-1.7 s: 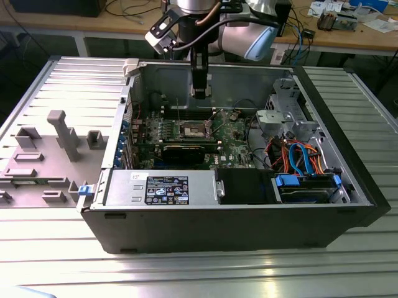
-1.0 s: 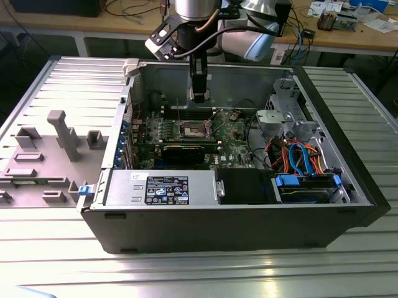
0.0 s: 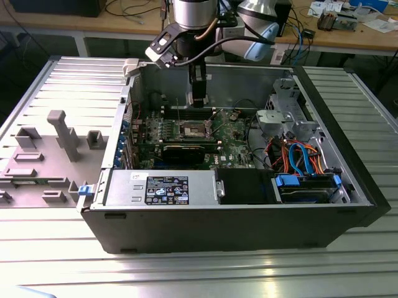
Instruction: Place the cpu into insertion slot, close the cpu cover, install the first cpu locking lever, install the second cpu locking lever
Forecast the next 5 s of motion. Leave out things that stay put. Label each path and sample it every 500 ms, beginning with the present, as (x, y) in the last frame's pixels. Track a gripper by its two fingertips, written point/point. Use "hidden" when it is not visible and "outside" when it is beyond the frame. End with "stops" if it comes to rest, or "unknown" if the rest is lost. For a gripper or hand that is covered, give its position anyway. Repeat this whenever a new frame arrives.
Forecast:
silver square CPU: (198, 99) (197, 102) (196, 104) (196, 106) (196, 106) (196, 107) (196, 107) (196, 110) (196, 112) (196, 114) (195, 115)
gripper: (198, 107)/(197, 94) (198, 109)/(197, 97) (197, 111)/(196, 99) (197, 112)/(196, 100) (197, 112)/(196, 100) (197, 112)/(196, 100) (197, 114)/(196, 102) (197, 120)/(196, 108) stops

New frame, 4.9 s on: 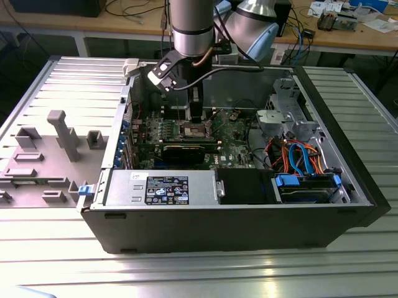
silver square CPU: (195, 115) (195, 117) (195, 119) (195, 119) (195, 119) (195, 120) (195, 122) (195, 124) (195, 126) stops
gripper: (196, 122)/(196, 110) (196, 124)/(195, 112) (196, 125)/(195, 113) (196, 125)/(195, 113) (196, 125)/(195, 113) (196, 126)/(195, 114) (196, 129)/(195, 117) (195, 131)/(195, 119) (195, 133)/(195, 121) stops

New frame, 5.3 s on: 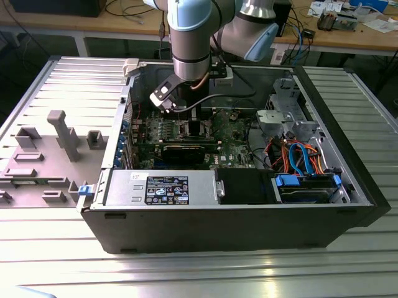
gripper: (195, 137)/(194, 125) (195, 137)/(194, 125) (195, 137)/(194, 125) (195, 137)/(194, 125) (195, 138)/(194, 124) (195, 136)/(194, 123) (195, 134)/(194, 120) (195, 133)/(194, 119) (195, 130)/(194, 123) (195, 127)/(194, 126) (195, 126)/(195, 126)

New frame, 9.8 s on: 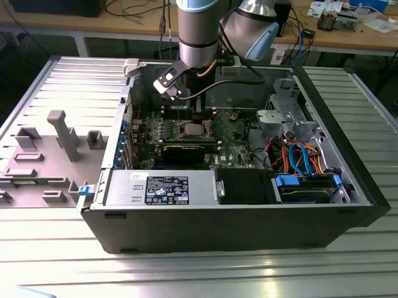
gripper: (198, 123)/(198, 123) (197, 123)/(197, 123) (196, 123)/(196, 123) (196, 123)/(196, 123) (196, 122)/(196, 122) (196, 121)/(196, 121) (196, 120)/(196, 120) (196, 118)/(196, 118) (196, 116)/(196, 116) stops

